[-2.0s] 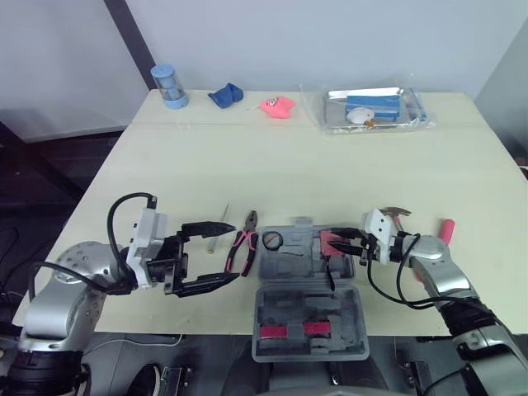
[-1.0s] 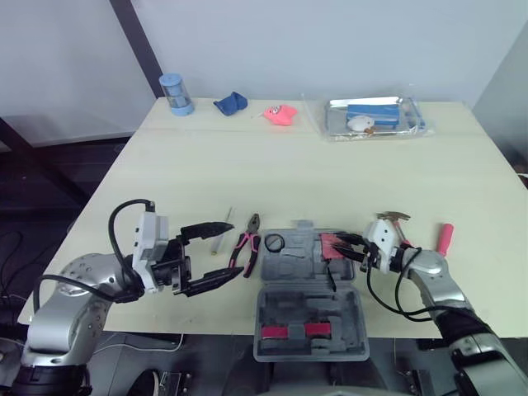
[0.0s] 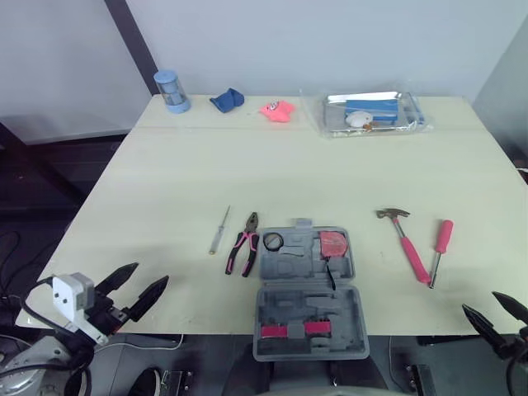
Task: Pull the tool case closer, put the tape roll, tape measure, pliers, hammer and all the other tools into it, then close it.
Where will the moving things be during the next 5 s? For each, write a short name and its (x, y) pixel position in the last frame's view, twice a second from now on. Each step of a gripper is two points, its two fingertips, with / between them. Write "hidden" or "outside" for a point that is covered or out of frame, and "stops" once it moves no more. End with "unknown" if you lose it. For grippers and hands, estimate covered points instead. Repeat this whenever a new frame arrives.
pink and black pliers: (245, 244) (245, 244) (245, 244) (245, 244) (245, 244) (248, 243) (247, 241) (240, 238) (283, 234) (327, 229) (327, 233)
left gripper: (139, 263)/(169, 276) (147, 260)/(178, 274) (191, 250)/(220, 265) (218, 244)/(245, 246) (233, 243)/(260, 247) (237, 238)/(262, 243) (239, 238)/(259, 242) (233, 234)/(252, 239) (277, 226)/(290, 241) (321, 218)/(328, 243) (325, 222)/(330, 247)
right gripper: (492, 291)/(461, 304) (487, 284)/(457, 301) (440, 246)/(419, 277) (410, 230)/(397, 271) (398, 228)/(389, 274) (398, 227)/(388, 273) (396, 224)/(385, 271) (392, 224)/(382, 271) (369, 215)/(363, 258) (346, 205)/(343, 246) (346, 219)/(344, 245)

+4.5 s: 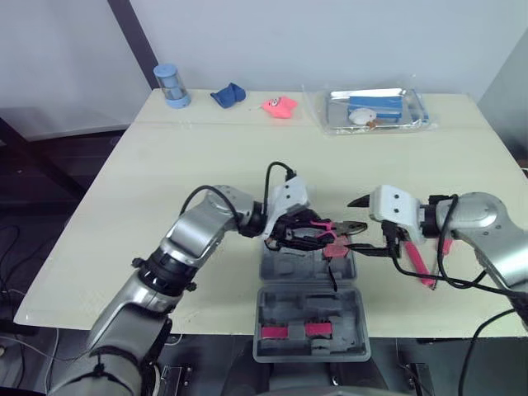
pink and black pliers: (327, 229) (327, 233) (328, 238) (346, 242) (339, 244) (311, 259) (298, 262) (291, 264) stops
left gripper: (321, 218)/(328, 243) (325, 222)/(330, 247) (330, 225)/(332, 251) (306, 216)/(308, 252) (250, 232)/(247, 278) (216, 234)/(212, 280) (214, 228)/(211, 272) stops
right gripper: (346, 205)/(343, 246) (346, 219)/(344, 245) (346, 233)/(345, 244) (366, 241)/(364, 249) (359, 242)/(357, 250) (329, 255)/(328, 262) (314, 259)/(314, 266) (309, 260)/(308, 269) (309, 255)/(309, 271) (293, 243)/(293, 247) (292, 252)/(292, 255)

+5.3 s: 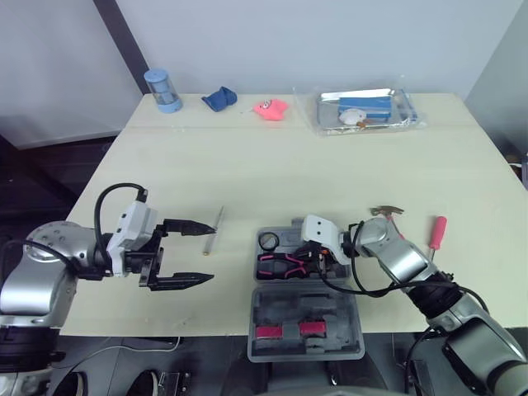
left gripper: (217, 231)/(214, 276) (219, 237)/(219, 280) (190, 241)/(202, 276) (144, 263)/(164, 287) (144, 274)/(164, 294) (211, 276)/(215, 288) (236, 285)/(236, 287) (251, 286)/(251, 289) (264, 282)/(264, 285) (267, 280)/(267, 282) (268, 276)/(268, 278)
right gripper: (293, 252)/(293, 255) (295, 254)/(295, 257) (363, 244)/(363, 247) (463, 278)/(443, 287) (485, 286)/(459, 302) (396, 271)/(389, 285) (369, 282)/(368, 286) (354, 284)/(354, 286) (351, 283)/(351, 285) (348, 281)/(348, 283) (349, 277)/(349, 279)

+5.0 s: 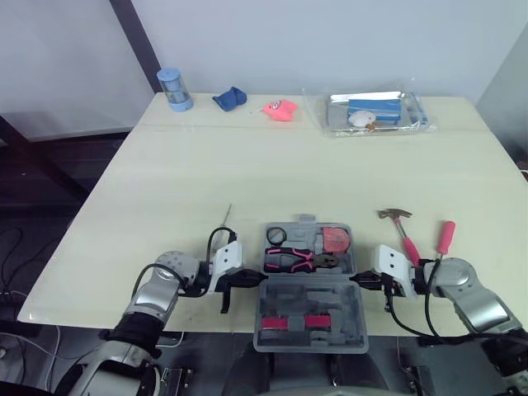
grey tool case: (310, 285) (308, 266) (307, 261) (307, 256) stops
pink and black pliers: (299, 260) (299, 244) (299, 240) stops
pink tape measure: (336, 239) (334, 226) (334, 222) stops
black tape roll: (276, 236) (277, 221) (278, 217) stops
left gripper: (268, 276)/(268, 278) (269, 259)/(269, 261) (269, 254)/(269, 255) (270, 249)/(270, 251) (269, 249)/(269, 251) (269, 249)/(269, 251) (269, 249)/(269, 251) (266, 250)/(266, 252) (227, 241)/(228, 243) (158, 249)/(176, 258) (146, 253)/(175, 264)
right gripper: (349, 277)/(349, 279) (346, 261)/(346, 262) (345, 256)/(345, 258) (344, 252)/(344, 254) (343, 251)/(343, 252) (343, 250)/(343, 252) (343, 250)/(343, 252) (348, 250)/(348, 252) (398, 251)/(398, 253) (471, 281)/(469, 283) (480, 282)/(475, 293)

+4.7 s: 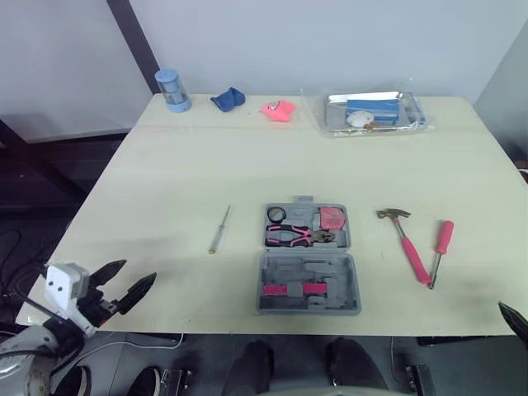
clear tester screwdriver: (219, 231) (220, 231) (221, 231) (223, 230) (224, 229) (235, 231) (259, 237) (288, 247) (299, 261) stops
left gripper: (127, 260)/(157, 273) (158, 249)/(187, 258) (189, 238)/(217, 242) (212, 229)/(235, 230) (220, 225)/(232, 227) (234, 227)/(238, 230) (259, 234)/(261, 239) (289, 244)/(289, 251) (293, 258)/(294, 265) (295, 257)/(297, 265) (298, 254)/(300, 269)
right gripper: (501, 302)/(498, 304) (466, 269)/(459, 286) (430, 237)/(420, 268) (407, 217)/(395, 259) (400, 219)/(390, 262) (395, 223)/(387, 268) (394, 230)/(386, 275) (394, 232)/(385, 278) (394, 228)/(383, 272) stops

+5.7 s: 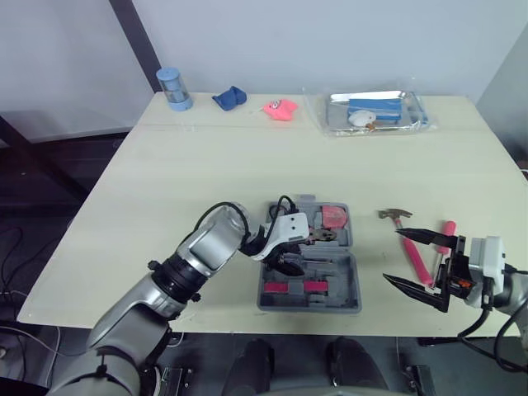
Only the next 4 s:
left gripper: (302, 249)/(304, 273) (306, 243)/(306, 261) (298, 244)/(298, 247) (299, 257)/(299, 260) (301, 260)/(301, 262) (304, 259)/(304, 262) (302, 257)/(302, 260) (279, 231)/(279, 234) (205, 236)/(221, 246)
right gripper: (394, 230)/(382, 274) (394, 230)/(381, 274) (393, 229)/(380, 273) (393, 230)/(380, 273) (393, 232)/(381, 275) (393, 233)/(381, 276) (393, 233)/(381, 277) (415, 238)/(398, 275) (463, 267)/(439, 292)

